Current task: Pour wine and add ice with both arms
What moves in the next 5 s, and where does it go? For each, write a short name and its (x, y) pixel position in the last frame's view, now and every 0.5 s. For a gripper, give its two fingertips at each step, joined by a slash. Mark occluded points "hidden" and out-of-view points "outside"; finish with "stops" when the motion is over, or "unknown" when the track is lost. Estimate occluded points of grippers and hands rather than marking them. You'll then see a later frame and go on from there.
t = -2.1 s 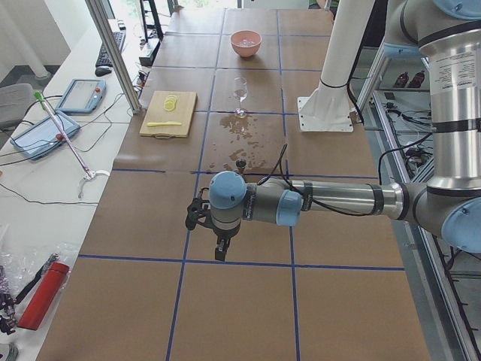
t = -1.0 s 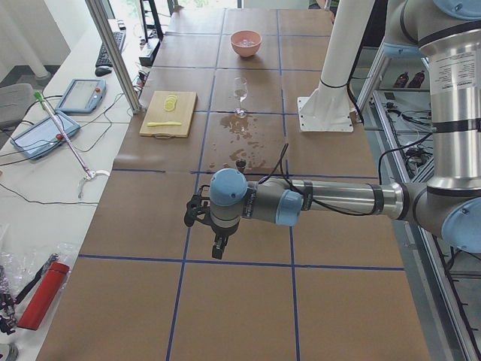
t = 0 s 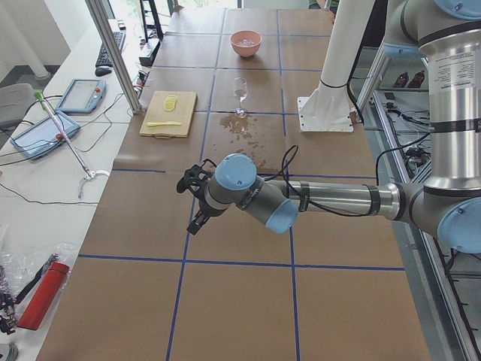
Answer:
robot's left gripper: (194, 229)/(211, 207) (186, 219)/(204, 200) (183, 193)/(203, 177) (188, 165)/(204, 149) (204, 157)/(215, 140) (220, 161)/(229, 145) (233, 168)/(239, 152) (238, 173)/(243, 157) (238, 178)/(243, 162) (238, 179)/(242, 165) (237, 177)/(239, 169)

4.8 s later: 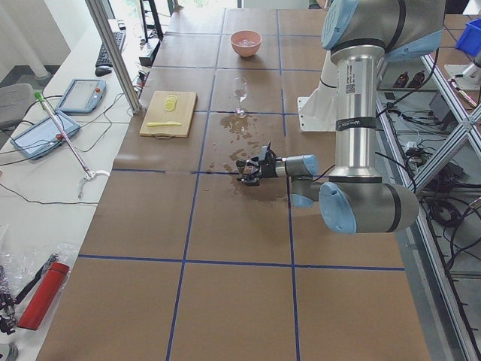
small metal jigger: (241, 171) (241, 171) (241, 171) (241, 171) (240, 170) (240, 168) (242, 157) (245, 139) (246, 118) (246, 103) (245, 94)
robot's left gripper: (237, 178)/(240, 167) (237, 178)/(239, 169) (237, 177)/(239, 169) (237, 176)/(239, 169) (236, 174)/(238, 171) (236, 173)/(237, 169) (238, 161)/(240, 158) (243, 141)/(246, 138) (245, 119)/(248, 117) (243, 105)/(247, 103) (242, 95)/(246, 93)

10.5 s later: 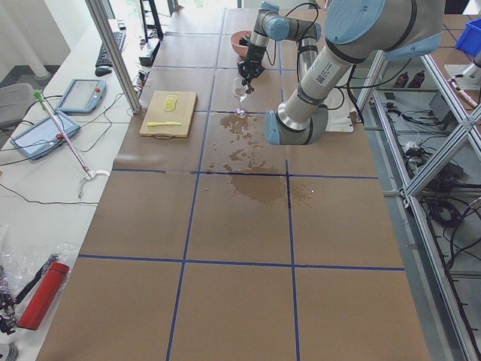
small metal jigger: (247, 85) (247, 85) (247, 85) (244, 84) (239, 81) (232, 86) (229, 105) (232, 126) (238, 146) (243, 165) (245, 167)
robot's left gripper: (244, 87)/(247, 87) (244, 86)/(247, 87) (244, 87)/(247, 87) (244, 85)/(247, 85) (234, 82)/(238, 83) (226, 90)/(230, 90) (226, 111)/(230, 110) (220, 144)/(224, 142) (232, 160)/(234, 157) (240, 170)/(241, 167) (242, 171)/(243, 168)

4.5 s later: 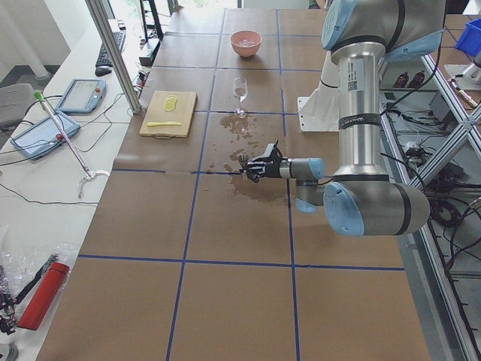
robot's left gripper: (240, 170)/(241, 167) (242, 171)/(243, 168) (242, 173)/(244, 170) (243, 172)/(245, 169) (244, 172)/(246, 169) (245, 172)/(247, 168) (244, 174)/(248, 167) (244, 176)/(250, 161) (242, 174)/(248, 158) (242, 170)/(248, 153) (242, 162)/(248, 145)

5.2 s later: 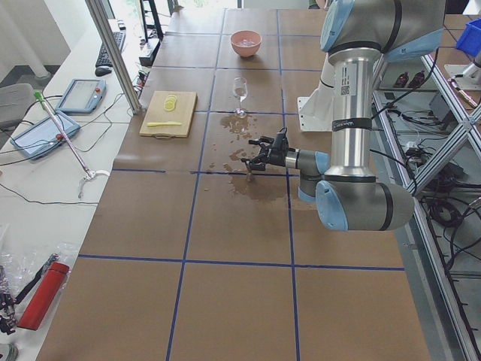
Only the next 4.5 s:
robot's left gripper: (241, 159)/(248, 143) (239, 150)/(247, 135) (228, 152)/(239, 139) (208, 159)/(223, 152) (179, 178)/(199, 173) (142, 197)/(167, 189) (153, 238)/(174, 220) (186, 276)/(198, 249) (204, 276)/(208, 246) (203, 273)/(208, 244)

